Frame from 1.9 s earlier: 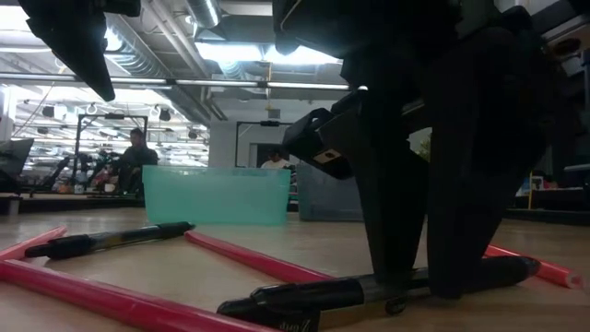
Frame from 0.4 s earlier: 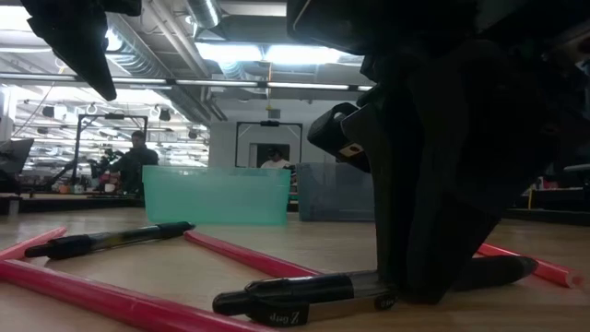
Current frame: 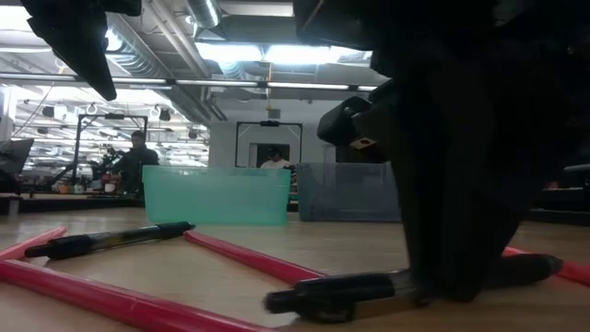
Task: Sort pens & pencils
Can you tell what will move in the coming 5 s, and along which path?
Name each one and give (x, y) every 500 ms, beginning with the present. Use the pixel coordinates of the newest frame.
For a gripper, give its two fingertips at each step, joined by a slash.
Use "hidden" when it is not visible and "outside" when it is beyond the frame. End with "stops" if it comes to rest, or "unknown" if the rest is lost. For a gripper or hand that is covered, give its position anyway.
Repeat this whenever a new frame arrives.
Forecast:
black pen: (413, 285) (451, 272) (415, 227) (393, 183) (367, 168) (370, 106) (363, 87) (353, 134) hidden hidden hidden
robot's right gripper: (481, 307)/(456, 300) (485, 284)/(463, 278) (441, 227)/(425, 223) (399, 189)/(392, 186) (374, 186)/(370, 184) (370, 111)/(368, 109) (361, 84)/(361, 83) (345, 138)/(345, 137) (351, 178)/(351, 177) (349, 179)/(348, 177) (343, 172)/(342, 169)

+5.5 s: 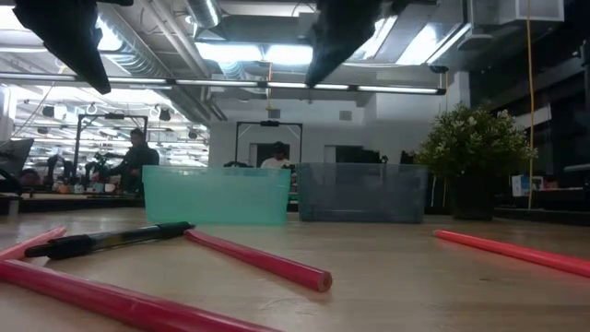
red pencil: (30, 245) (30, 245) (30, 245) (30, 245) (30, 245) (30, 245) (30, 245) (30, 245) (30, 245) (35, 244) (51, 238)
robot's left gripper: (108, 93)/(106, 89) (111, 97)/(106, 93) (149, 149)/(153, 142) (153, 144)/(165, 130) (161, 146)/(176, 140) (154, 184)/(171, 181) (153, 187)/(171, 184) (131, 230)/(149, 229) (122, 243)/(141, 242) (125, 243)/(134, 243) (138, 242)/(141, 242)
robot's right gripper: (313, 79)/(309, 82) outside/(346, 4) (328, 48)/(324, 40) outside outside outside outside stops

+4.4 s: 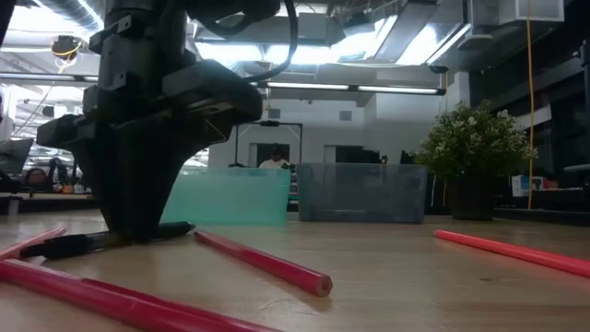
black pen: (108, 240) (103, 238) (157, 219) (222, 132) (261, 81) (265, 28) (241, 19) (230, 22) (239, 30) (247, 29) (250, 26)
dark red pencil: (265, 263) (268, 266) (254, 271) stops
red pencil: (30, 245) (52, 238) stops
robot's left gripper: (124, 243)/(138, 243) (135, 243)/(138, 243) (168, 218)/(171, 218) (222, 134)/(224, 134) (270, 74)/(272, 74) (277, 21)/(278, 21) (246, 4)/(248, 3) (237, 17)/(238, 16) (246, 34)/(248, 33) (249, 31)/(251, 30) (253, 24)/(255, 23)
robot's right gripper: outside outside outside outside (424, 46)/(420, 47) (388, 52)/(386, 52) (374, 40)/(372, 40) (341, 26)/(340, 27) outside outside outside

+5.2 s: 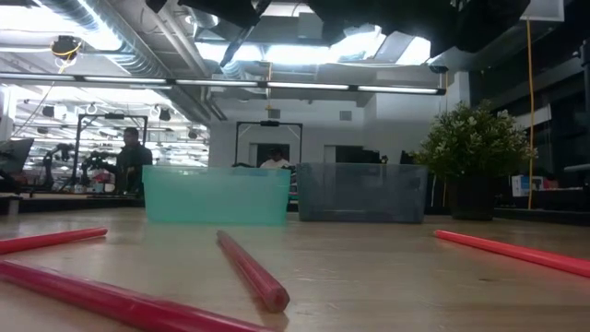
black pen: (249, 27) (249, 26) (249, 26) (250, 25) (248, 30) (249, 32) (249, 34) (248, 43) (269, 68) (323, 97) (346, 141)
robot's left gripper: (253, 25)/(254, 23) (253, 25)/(254, 24) (254, 24)/(256, 22) (255, 23)/(257, 22) (254, 28)/(256, 27) (254, 29)/(256, 28) (254, 29)/(255, 28) (251, 30)/(258, 26) (238, 49)/(245, 48) (221, 71)/(228, 72) (209, 83)/(215, 86)
robot's right gripper: outside outside outside outside outside outside/(256, 1) outside outside/(257, 3) (270, 54)/(270, 57) (318, 80)/(318, 81) (334, 136)/(333, 136)

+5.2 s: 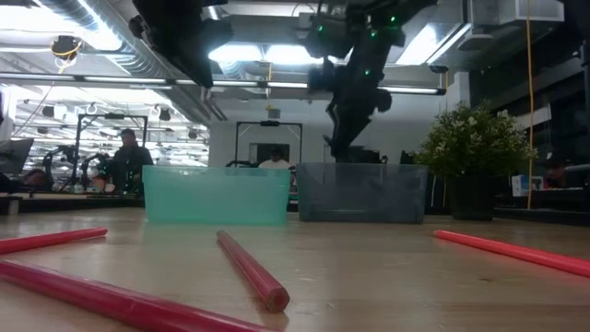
robot's left gripper: (204, 85)/(210, 88) (195, 98)/(201, 102) (196, 98)/(202, 102) (196, 98)/(202, 102) (195, 97)/(201, 101) (179, 109)/(184, 113) (169, 90)/(175, 94) (168, 62)/(172, 64) (170, 58)/(173, 62) (170, 56)/(172, 60) (170, 53)/(173, 58)
robot's right gripper: (333, 156)/(332, 156) (335, 167)/(334, 166) (335, 181)/(334, 181) (334, 187)/(333, 186) (325, 163)/(323, 163) (368, 88)/(365, 92) (464, 171)/(459, 169) (439, 166)/(442, 168) (477, 157)/(487, 161) (462, 159)/(490, 167) (508, 226)/(539, 226)

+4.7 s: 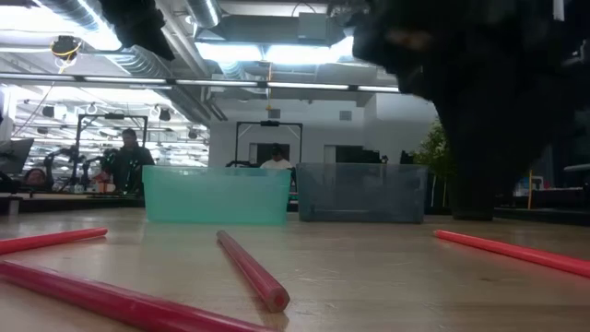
bright red pencil: (514, 252) (514, 252) (514, 252) (513, 251) (506, 249) (492, 252) (476, 256) (467, 259) (460, 262) (457, 263) (456, 264)
robot's right gripper: (476, 196)/(508, 202) (503, 227)/(533, 227) (481, 256)/(511, 255) (486, 272)/(507, 271) (491, 272)/(494, 272) (484, 259)/(486, 259) (446, 220)/(447, 220) (414, 212)/(426, 215) (386, 275)/(417, 281) (391, 295)/(417, 300) (423, 304)/(446, 306)

